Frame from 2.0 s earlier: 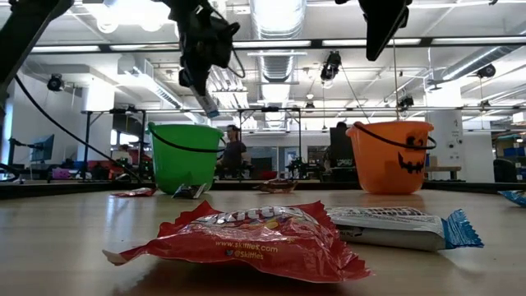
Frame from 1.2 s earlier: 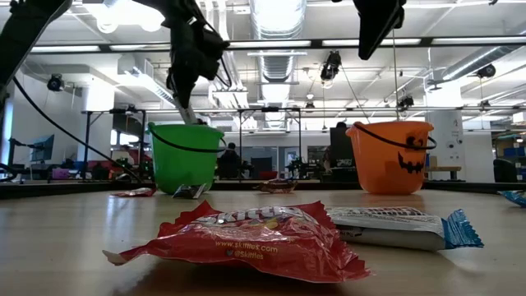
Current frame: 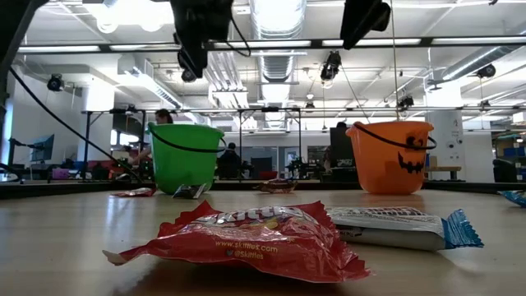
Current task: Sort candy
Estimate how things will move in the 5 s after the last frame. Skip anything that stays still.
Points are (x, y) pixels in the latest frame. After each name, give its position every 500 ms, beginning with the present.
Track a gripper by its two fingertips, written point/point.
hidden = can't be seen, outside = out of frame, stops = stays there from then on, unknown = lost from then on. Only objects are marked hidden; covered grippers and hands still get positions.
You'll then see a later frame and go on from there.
robot's left gripper: (199, 76)/(198, 69) (189, 36)/(187, 26) (185, 29)/(182, 19) (185, 24)/(181, 12) (180, 10)/outside (181, 7)/outside stops
robot's right gripper: (345, 40)/(347, 49) (355, 62)/(353, 75) (357, 88)/(355, 103) (382, 130)/(375, 142) (389, 170)/(377, 176) (384, 171)/(373, 177) (392, 163)/(379, 173) (399, 197)/(384, 202) (399, 210)/(384, 212) (398, 189)/(381, 198) (411, 215)/(391, 219)

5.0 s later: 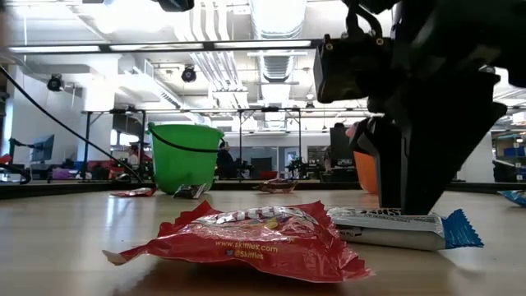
white and blue Hershey's bar: (378, 220) (378, 220) (377, 220) (379, 218) (381, 217) (378, 220) (380, 220) (379, 220) (378, 220) (377, 215) (375, 209)
robot's right gripper: (412, 217)/(392, 221) (410, 230)/(402, 231) (414, 231)/(412, 232) (411, 210)/(409, 211) (407, 205)/(405, 206) (403, 206)/(397, 210) (411, 202)/(398, 211) (397, 203)/(383, 211) (404, 227)/(389, 232) (417, 242)/(409, 245) (422, 243)/(419, 244)

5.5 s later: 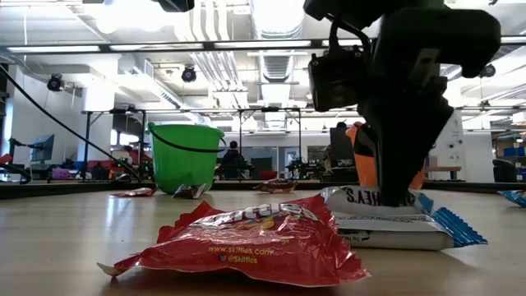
white and blue Hershey's bar: (374, 203) (347, 153) (290, 83) (253, 35) (239, 11) (240, 13) (237, 12) (231, 20) (207, 57) (190, 74) (172, 86)
robot's left gripper: (183, 11)/outside (184, 10)/outside (194, 4)/outside outside (218, 18)/(215, 3) (229, 14)/outside (233, 12)/(233, 7) (230, 12)/(230, 11) (200, 56)/(200, 56) (181, 81)/(181, 80) (171, 85)/(171, 85)
robot's right gripper: (393, 204)/(392, 205) (373, 165)/(372, 166) (289, 71)/(289, 72) (255, 37)/(255, 38) (249, 18)/(250, 19) (249, 20)/(249, 21) (245, 15)/(245, 16) (242, 11)/(244, 15) (243, 14)/(251, 25) (277, 48)/(286, 56) (291, 64)/(299, 70)

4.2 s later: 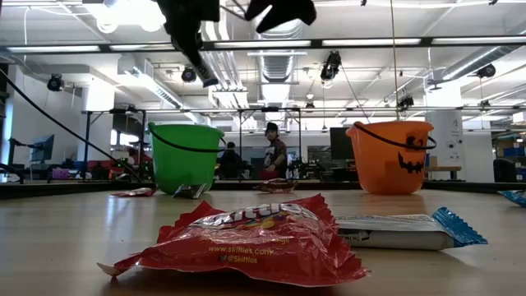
white and blue Hershey's bar: (201, 67) (182, 79) (172, 88) (171, 92) hidden hidden hidden hidden hidden hidden hidden
robot's left gripper: (197, 66)/(197, 66) (172, 85)/(172, 85) (169, 90)/(169, 90) (171, 96)/(172, 91) (177, 90)/(177, 84) (182, 68)/(180, 63) (172, 45)/(171, 43) (163, 19)/(161, 16) outside stops
robot's right gripper: (249, 21)/(258, 32) (289, 61)/(298, 68) (291, 64)/(299, 70) (292, 64)/(298, 70) (289, 59)/(291, 65) (295, 55)/(297, 63) (301, 73)/(304, 81) (324, 93)/(328, 109) (368, 104)/(366, 125) (339, 83)/(341, 113) (376, 145)/(370, 165)

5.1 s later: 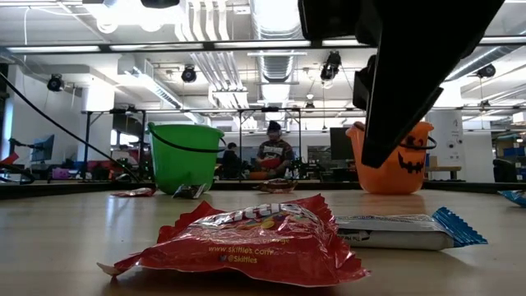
white and blue Hershey's bar: (400, 231) (400, 231) (400, 231) (377, 223) (344, 213) (308, 135) (271, 40) hidden hidden hidden hidden
robot's right gripper: (378, 140)/(371, 162) (401, 161)/(379, 178) (405, 166)/(378, 183) (403, 246)/(373, 244) (396, 253)/(386, 250) (400, 166)/(399, 167) (300, 24)/(300, 25) outside outside outside outside

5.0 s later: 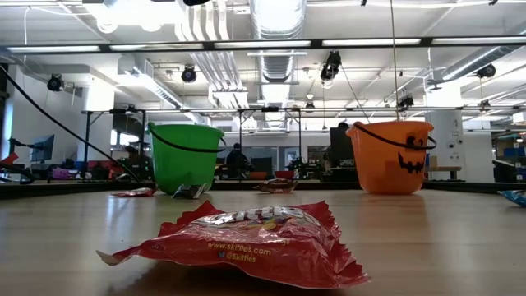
white and blue Hershey's bar: hidden hidden hidden (210, 2) (198, 30) (183, 66) (178, 90) hidden hidden hidden hidden
robot's left gripper: outside outside outside outside (190, 27)/(190, 27) (181, 67)/(181, 67) (175, 86)/(175, 85) (175, 89)/(176, 86) (175, 69)/(174, 63) (169, 53)/(168, 48) (170, 53)/(170, 47)
robot's right gripper: outside outside outside outside outside/(255, 8) (261, 16)/(266, 26) (262, 23)/(266, 31) (261, 24)/(267, 35) (236, 69)/(245, 74) (202, 97)/(212, 100) (189, 111)/(200, 115)

